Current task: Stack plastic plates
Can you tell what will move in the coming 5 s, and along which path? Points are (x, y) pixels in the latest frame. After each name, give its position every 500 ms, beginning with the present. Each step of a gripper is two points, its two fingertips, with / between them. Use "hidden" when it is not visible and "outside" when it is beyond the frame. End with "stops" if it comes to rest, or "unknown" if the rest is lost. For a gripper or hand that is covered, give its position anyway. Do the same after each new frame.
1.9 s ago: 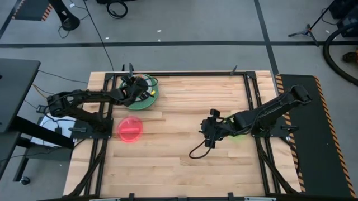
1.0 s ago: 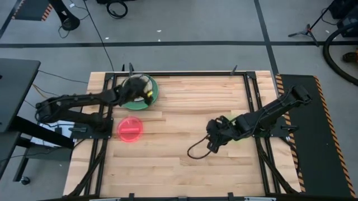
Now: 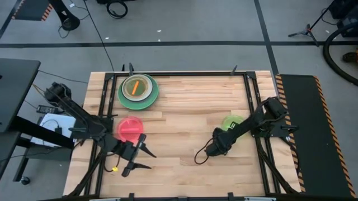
translucent green plate: (234, 127) (232, 124) (195, 129) (192, 137) (191, 142) (186, 143) (182, 142) (152, 110) (135, 90) (139, 88) (137, 86)
robot's left gripper: (156, 158)/(151, 169) (157, 130)/(157, 140) (165, 122)/(166, 134) (174, 126)/(173, 139) (178, 131)/(176, 144) (179, 139)/(175, 148) (180, 142)/(179, 143) (166, 110)/(166, 110) (137, 88)/(137, 88) (138, 83)/(139, 84) (136, 78)/(139, 84)
robot's right gripper: (230, 140)/(233, 136) (231, 135)/(231, 135) (205, 140)/(205, 140) (203, 148)/(203, 148) (201, 150)/(201, 150) (196, 151)/(196, 151) (195, 148)/(194, 145) (209, 139)/(208, 132) (206, 146)/(205, 140) stops

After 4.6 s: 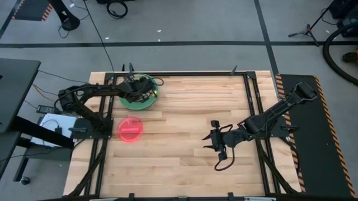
translucent green plate: (139, 88) (137, 86) (136, 85) (138, 86) (138, 89) (138, 88) (138, 88) (136, 87) (130, 89) (130, 89) (135, 88)
white plate: (137, 88) (137, 88) (137, 88) (137, 88) (137, 88) (137, 88) (137, 88) (137, 88) (130, 91) (130, 91) (134, 90)
robot's left gripper: (138, 83)/(139, 84) (138, 76)/(141, 82) (135, 79)/(140, 85) (139, 75)/(145, 80) (138, 78)/(144, 81) (133, 81)/(139, 84) (130, 82)/(136, 85) (125, 87)/(130, 90) (116, 84)/(122, 88) (125, 84)/(131, 88) (132, 85)/(137, 88)
robot's right gripper: (204, 147)/(203, 140) (205, 148)/(204, 142) (205, 148)/(204, 141) (207, 150)/(205, 143) (211, 158)/(209, 151) (212, 159)/(210, 153) (213, 161)/(211, 154) (216, 165)/(214, 158) stops

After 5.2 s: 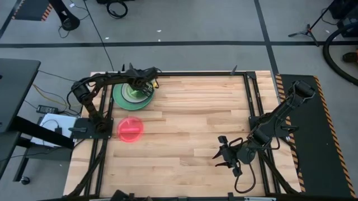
robot's left gripper: (137, 85)/(142, 88) (132, 87)/(137, 91) (141, 114)/(147, 119) (142, 124)/(150, 133) (141, 124)/(151, 132) (140, 129)/(150, 137) (142, 134)/(151, 142) (139, 132)/(148, 137) (140, 129)/(149, 133) (146, 124)/(155, 128) (144, 122)/(154, 125)
robot's right gripper: (216, 166)/(213, 159) (214, 164)/(212, 157) (202, 149)/(202, 142) (199, 145)/(199, 138) (199, 146)/(199, 139) (200, 149)/(199, 142) (200, 149)/(199, 142) (200, 147)/(199, 140) (198, 143)/(198, 136) stops

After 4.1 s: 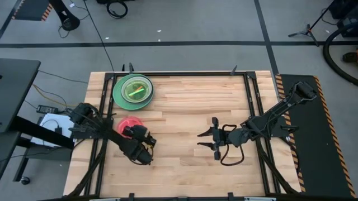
robot's left gripper: (140, 127)/(149, 132) (148, 123)/(157, 127) (143, 122)/(152, 124) (142, 123)/(151, 126) (139, 131)/(148, 135) (133, 136)/(142, 141) (135, 134)/(142, 138) (137, 129)/(147, 133) (143, 129)/(152, 133) (142, 131)/(152, 135) (137, 129)/(147, 131)
robot's right gripper: (198, 143)/(197, 136) (197, 143)/(197, 136) (198, 144)/(198, 137) (197, 144)/(197, 137) (192, 132)/(192, 125) (180, 132)/(181, 125) (171, 121)/(173, 114) (178, 112)/(180, 107) (187, 115)/(188, 109) (190, 116)/(192, 109) (190, 111)/(192, 105)

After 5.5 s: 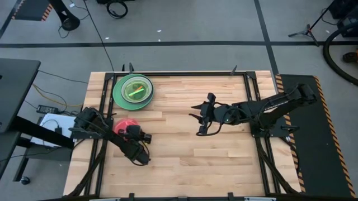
translucent pink plate: (126, 130) (124, 130) (131, 128) (128, 95) (130, 94) (132, 92) stops
robot's left gripper: (133, 129)/(139, 130) (135, 132)/(135, 132) (143, 129)/(143, 129) (142, 100)/(142, 100) (148, 92)/(148, 92) (146, 94)/(147, 94) (144, 91)/(148, 94) (143, 89)/(147, 92) (147, 88)/(151, 90) (136, 87)/(140, 88) (144, 87)/(148, 89)
robot's right gripper: (190, 114)/(191, 108) (190, 116)/(192, 110) (197, 124)/(199, 118) (203, 130)/(205, 125) (204, 130)/(205, 125) (204, 130)/(206, 124) (201, 136)/(202, 130) (201, 136)/(202, 130) (201, 136)/(202, 130) (203, 140)/(203, 134) (203, 141)/(203, 135)

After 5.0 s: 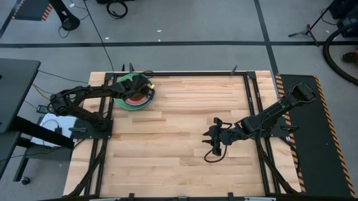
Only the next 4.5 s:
translucent green plate: (135, 90) (135, 90) (135, 90) (134, 90) (133, 90) (130, 88) (126, 87) hidden (134, 89) (134, 89)
translucent pink plate: (134, 91) (135, 91) (135, 91) (134, 90) (133, 89) (129, 87) (128, 86) (134, 88) stops
white plate: (136, 92) (136, 92) (136, 91) (135, 90) (134, 89) (130, 88) (129, 88) (133, 89) stops
robot's left gripper: (144, 87)/(148, 89) (150, 93)/(154, 95) (146, 92)/(151, 95) (145, 90)/(150, 93) (148, 90)/(154, 94) (143, 90)/(149, 92) (140, 87)/(146, 90) (130, 89)/(136, 91) (141, 89)/(145, 91) (148, 96)/(148, 96)
robot's right gripper: (203, 141)/(203, 135) (202, 140)/(203, 134) (201, 136)/(201, 131) (201, 136)/(201, 130) (201, 136)/(201, 130) (201, 136)/(201, 130) (201, 136)/(202, 130) (201, 136)/(202, 130) (198, 136)/(198, 129) (189, 123)/(189, 117)

